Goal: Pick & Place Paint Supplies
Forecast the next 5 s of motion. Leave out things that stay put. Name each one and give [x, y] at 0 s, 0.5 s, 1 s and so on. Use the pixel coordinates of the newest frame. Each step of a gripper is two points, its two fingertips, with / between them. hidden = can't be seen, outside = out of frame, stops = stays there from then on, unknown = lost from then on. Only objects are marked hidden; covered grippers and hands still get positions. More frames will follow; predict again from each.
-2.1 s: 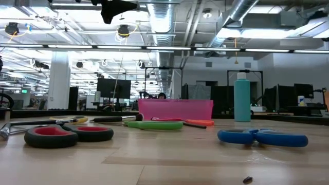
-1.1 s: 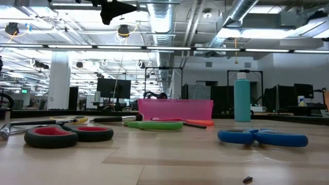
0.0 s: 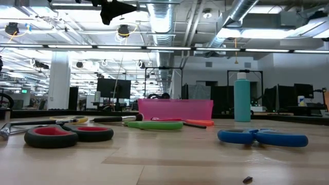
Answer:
teal paint bottle with white cap: [242, 98] [242, 98] [242, 98] [242, 98] [242, 98] [242, 98] [241, 96] [246, 84] [276, 52] [319, 32] hidden
robot's right gripper: outside outside outside [241, 39]/[254, 40] [236, 62]/[247, 61] [236, 75]/[247, 76] [238, 77]/[243, 78] [239, 60]/[244, 61] [275, 21]/[281, 25] outside outside

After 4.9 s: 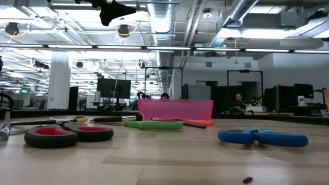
robot's left gripper: [136, 9]/outside [136, 9]/outside [136, 9]/outside [136, 12]/outside [136, 12]/outside [136, 12]/outside [136, 12]/outside outside outside outside outside

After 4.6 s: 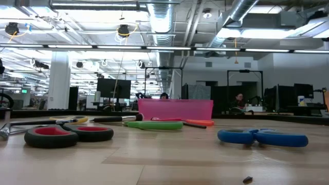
thick black brush: [118, 119] [118, 119] [118, 119] [118, 119] [118, 119] [118, 119] [118, 119] [118, 119] [118, 119] [122, 119] [130, 105]
robot's left gripper: outside outside outside outside [132, 0]/outside [129, 34]/[129, 34] [129, 67]/[132, 66] [126, 88]/[137, 86] [124, 110]/[136, 110] [123, 124]/[131, 125] [127, 125]/[128, 125]

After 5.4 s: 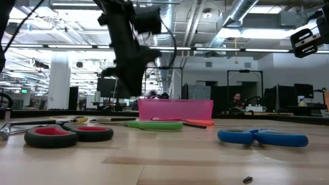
thick black brush: [136, 94] [155, 38] [163, 26] [156, 73] [158, 94] [158, 100] hidden hidden hidden hidden hidden
robot's left gripper: [138, 96]/[140, 96] [163, 23]/[164, 21] [164, 28]/[165, 27] [158, 75]/[159, 74] [160, 96]/[161, 96] [158, 103]/[160, 103] [159, 102]/[164, 101] [149, 57]/[158, 52] [113, 44]/[120, 38] [98, 63]/[93, 51] [89, 103]/[76, 95]

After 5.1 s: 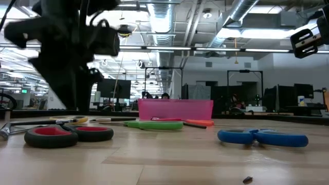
thin dark paintbrush: [44, 123] [44, 123] [44, 123] [47, 116] [57, 99] [66, 81] hidden hidden hidden hidden [166, 41]
black and red scissors: [68, 135] [68, 135] [69, 136] [71, 135] [75, 135] [80, 135] stops
silver metal tool: [5, 131] [5, 131] [5, 131] [7, 131] [10, 132] [13, 133] stops
robot's left gripper: [84, 114]/[70, 109] [83, 121]/[69, 117] [77, 124]/[65, 120] [74, 126]/[69, 124] [77, 122]/[77, 122] [122, 68]/[122, 68] outside outside outside outside [168, 22]/[168, 22]

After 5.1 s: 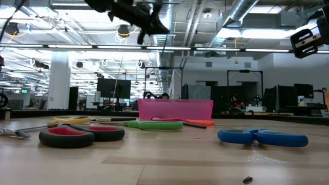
thin dark paintbrush: [166, 41] [167, 68] [167, 91] hidden hidden hidden hidden hidden hidden hidden hidden
robot's left gripper: [171, 32]/[171, 32] [177, 74]/[177, 74] [175, 93]/[175, 93] [175, 97]/[175, 97] [174, 94]/[178, 94] [163, 46]/[169, 40] [131, 50]/[130, 38] [100, 74]/[85, 57] [69, 93]/[46, 68] [40, 86]/[39, 85] [26, 99]/[26, 99]

